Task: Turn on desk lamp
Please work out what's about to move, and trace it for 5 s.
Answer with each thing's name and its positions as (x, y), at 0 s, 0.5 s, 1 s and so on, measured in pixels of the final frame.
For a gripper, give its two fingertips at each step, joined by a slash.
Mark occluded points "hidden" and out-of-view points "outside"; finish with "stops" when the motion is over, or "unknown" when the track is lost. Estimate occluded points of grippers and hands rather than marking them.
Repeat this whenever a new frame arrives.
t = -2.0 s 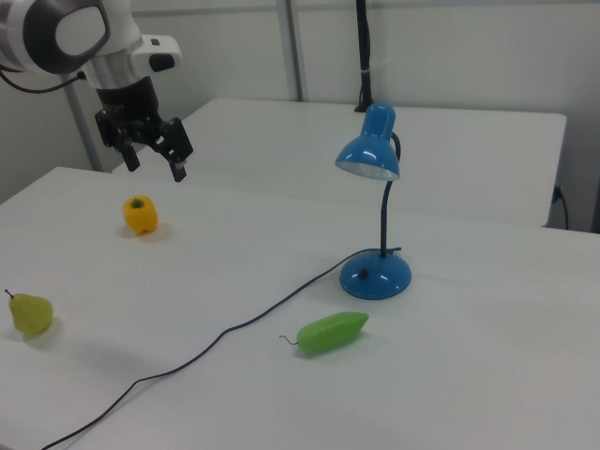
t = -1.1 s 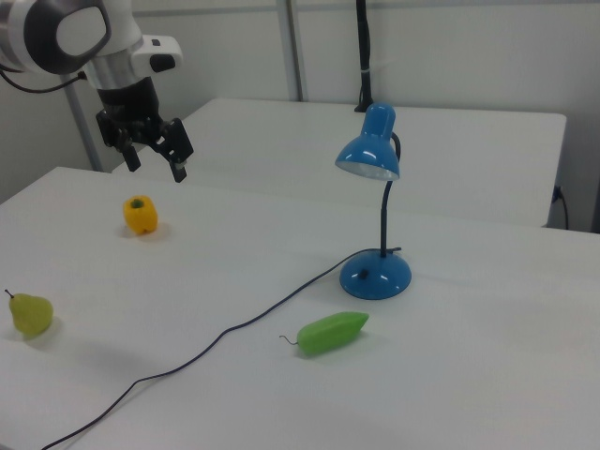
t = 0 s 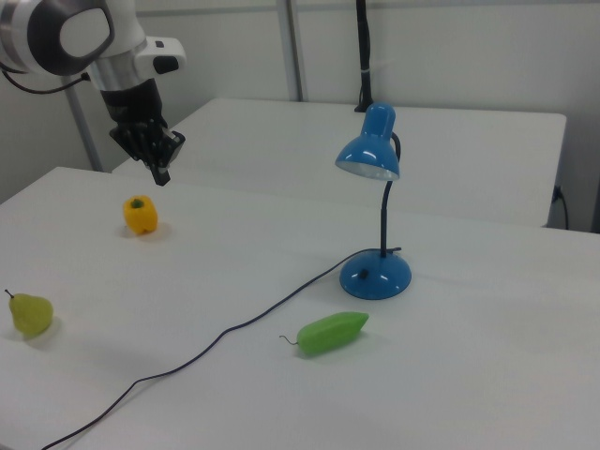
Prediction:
robot gripper: (159, 183)/(164, 184) (204, 201)/(208, 202) (248, 218)/(253, 219) (287, 235)/(292, 236) (319, 251)/(323, 252) (350, 267)/(354, 268) (363, 273)/(367, 274) stops

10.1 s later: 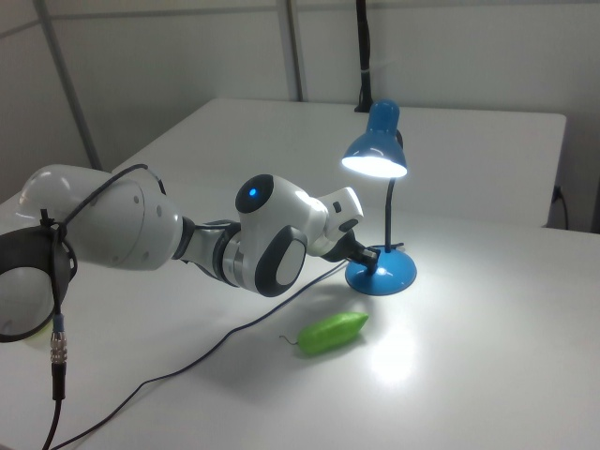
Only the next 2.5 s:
robot gripper: (370, 268)/(374, 269) (358, 268)/(363, 270) (310, 257)/(329, 262) (237, 237)/(278, 248) (190, 209)/(232, 221) (142, 181)/(186, 194)

